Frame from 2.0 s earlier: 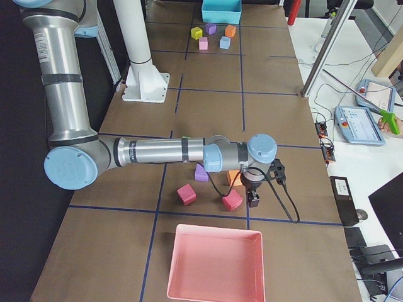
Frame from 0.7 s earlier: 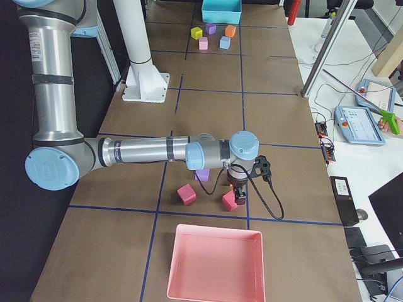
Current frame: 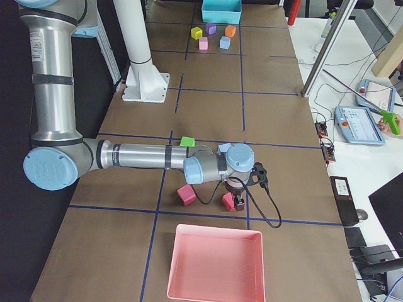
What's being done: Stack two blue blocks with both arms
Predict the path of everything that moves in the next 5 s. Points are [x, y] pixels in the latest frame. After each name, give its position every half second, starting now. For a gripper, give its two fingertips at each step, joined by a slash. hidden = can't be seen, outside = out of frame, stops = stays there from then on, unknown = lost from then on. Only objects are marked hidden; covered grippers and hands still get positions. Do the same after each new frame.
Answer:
light blue block: [225, 152] hidden [225, 152] [225, 152] [225, 151] [228, 140] [230, 127] [224, 100] [220, 86] [218, 88] [217, 89]
robot's left gripper: outside outside/[229, 4] [232, 3]/[229, 7] [231, 3]/[228, 8] [231, 3]/[228, 8] [230, 5]/[227, 8] [231, 4]/[228, 8] [232, 5]/[229, 8] stops
robot's right gripper: [231, 186]/[237, 207] [230, 168]/[236, 187] [229, 150]/[234, 167] [227, 140]/[231, 155] [223, 143]/[227, 157] [224, 145]/[227, 156] [230, 118]/[232, 126] [224, 87]/[224, 93] [222, 83]/[221, 89] [220, 85]/[218, 90] [218, 86]/[217, 91]

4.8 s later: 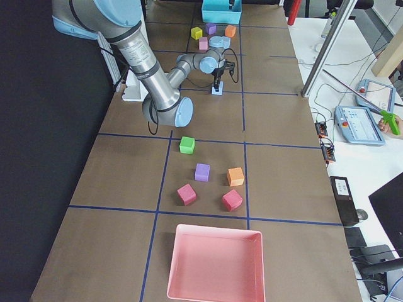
light blue block: [225, 43] [225, 43] [225, 43] [225, 43] [225, 43] [225, 43] [225, 43] [227, 44] [227, 50] [225, 62] [222, 74]
robot's left gripper: [232, 6]/[230, 10] [233, 8]/[230, 12] [233, 16]/[230, 20] [230, 31]/[226, 36] [228, 36]/[224, 42] [226, 39]/[222, 45] [225, 42]/[222, 47] [228, 44]/[226, 47] [221, 57]/[219, 62] [219, 71]/[217, 76] [221, 75]/[220, 80]
robot's right gripper: [219, 85]/[218, 91] [218, 84]/[217, 91] [221, 75]/[220, 86] [228, 82]/[228, 94] [230, 90]/[231, 103] [230, 92]/[231, 104] [230, 93]/[231, 105] [232, 93]/[233, 105] [238, 103]/[239, 116] [240, 111]/[242, 124] [240, 113]/[242, 127]

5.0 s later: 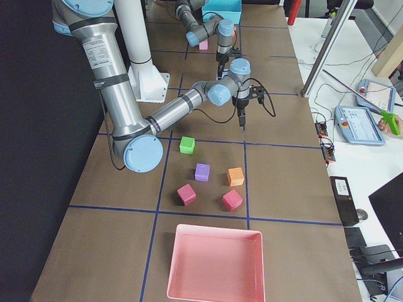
robot's left gripper: [221, 75]/[220, 80] [218, 76]/[217, 82] [214, 78]/[213, 84] [215, 79]/[214, 84] [216, 79]/[215, 85] [216, 80]/[215, 85] [218, 71]/[216, 80] [226, 42]/[225, 49] [236, 15]/[231, 21] outside/[238, 2] outside
robot's right gripper: [241, 113]/[243, 127] [243, 117]/[245, 130] [242, 117]/[245, 130] [242, 117]/[245, 130] [242, 117]/[244, 131] [242, 117]/[244, 131] [242, 118]/[244, 131] [247, 121]/[249, 136] [258, 145]/[261, 163] [249, 174]/[255, 196] [245, 181]/[251, 203]

